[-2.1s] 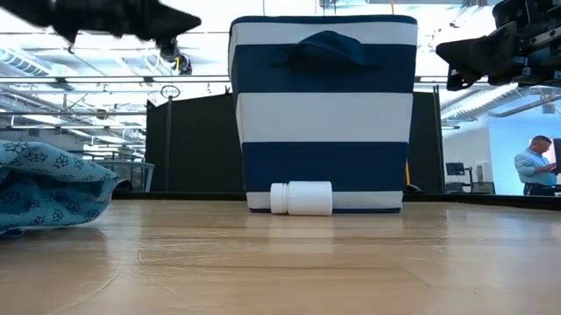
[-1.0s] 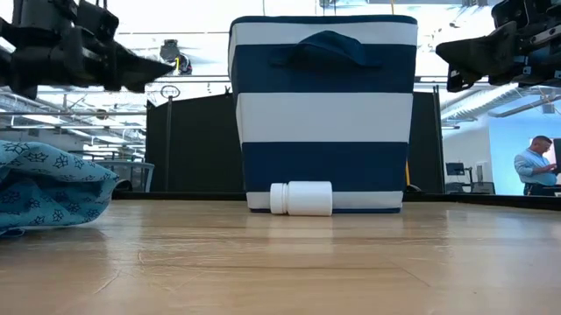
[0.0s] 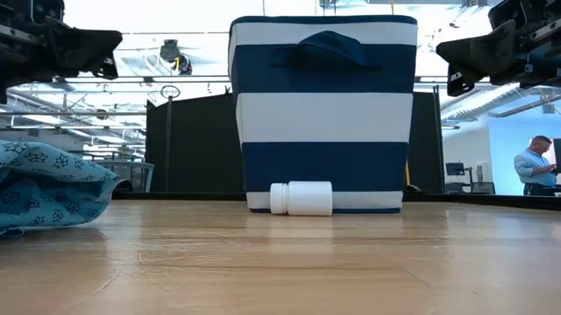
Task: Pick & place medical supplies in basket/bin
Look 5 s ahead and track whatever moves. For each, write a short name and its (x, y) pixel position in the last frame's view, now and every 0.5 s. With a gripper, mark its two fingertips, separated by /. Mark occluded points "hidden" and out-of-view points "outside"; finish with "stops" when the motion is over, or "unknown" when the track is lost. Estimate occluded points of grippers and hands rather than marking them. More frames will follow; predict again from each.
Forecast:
left gripper: (121, 35)/(119, 39) (124, 45)/(123, 50) (126, 60)/(124, 63) (126, 60)/(124, 64) (126, 60)/(124, 64) (126, 60)/(124, 64) (126, 60)/(124, 64) (126, 60)/(124, 64) (126, 60)/(124, 64) (127, 60)/(124, 64) (134, 80)/(131, 83)
right gripper: (437, 47)/(438, 52) (439, 28)/(439, 32) outside (336, 32)/(340, 31) (323, 127)/(316, 112) (299, 195)/(306, 170) (301, 211)/(298, 183) (309, 193)/(297, 164) (322, 151)/(299, 123) (345, 116)/(307, 94) (339, 166)/(292, 136)

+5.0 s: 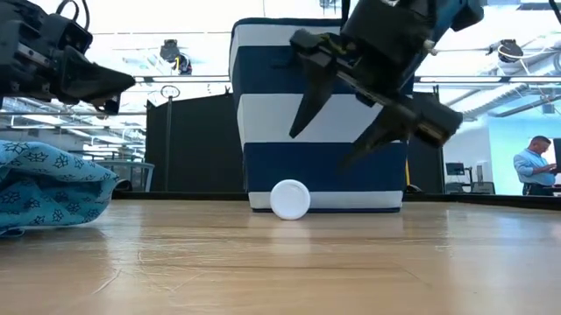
white pill bottle: (290, 199) (280, 199) (274, 199) (281, 199) (289, 199) (292, 199) (304, 199) (314, 199) (318, 164) (317, 112) hidden
right gripper: (339, 166)/(292, 136) (316, 175)/(277, 151) (283, 205)/(252, 179) (273, 219)/(245, 194) (274, 218)/(248, 195) (286, 199)/(262, 181) (302, 199)/(278, 177) (315, 204)/(293, 181) (316, 164)/(298, 143) (316, 105)/(300, 87) outside

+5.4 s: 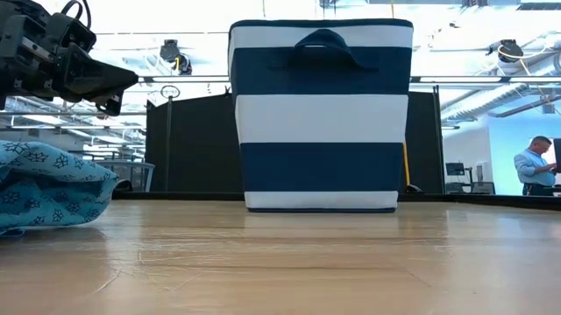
white pill bottle: hidden (475, 6) (475, 3) hidden hidden (303, 10) hidden hidden hidden hidden hidden
navy and white striped fabric bin: (321, 115) (321, 115) (321, 115) (321, 115) (321, 115) (321, 115) (321, 115) (320, 115) (327, 112) (333, 110) (335, 109)
right gripper: outside outside outside outside outside (297, 30)/(287, 24) (285, 85)/(278, 74) (285, 121)/(278, 109) (299, 136)/(290, 123) (315, 140)/(303, 125) (324, 144)/(308, 126)

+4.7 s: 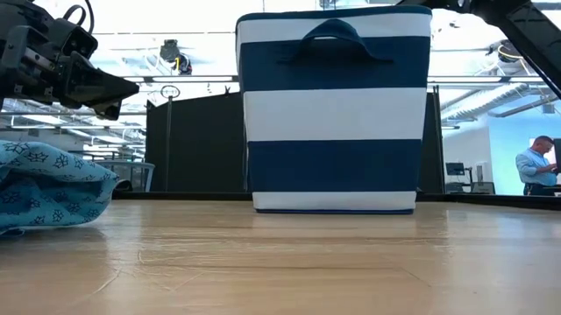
left gripper: (139, 87)/(136, 90) (139, 87)/(136, 90) (139, 87)/(136, 90) (139, 87)/(136, 90) (142, 90)/(139, 93) (142, 85)/(139, 89) (137, 76)/(134, 80) (135, 74)/(132, 79) (134, 72)/(132, 77) (132, 68)/(130, 72) (131, 63)/(129, 67)
right gripper: (320, 144)/(307, 127) (326, 144)/(309, 125) (325, 121)/(306, 101) (310, 51)/(291, 31) outside (428, 0)/(428, 0) (445, 5)/(445, 8) (453, 24)/(454, 28) (452, 35)/(453, 39) stops

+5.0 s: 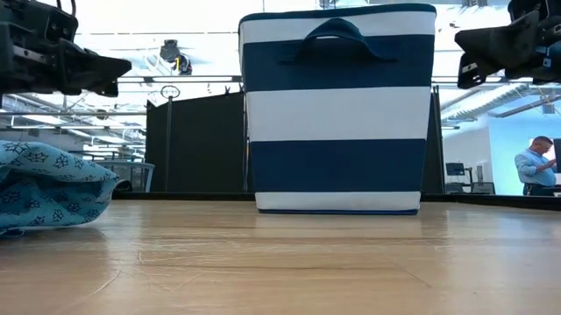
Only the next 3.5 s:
left gripper: (131, 63)/(129, 67) (135, 70)/(133, 74) stops

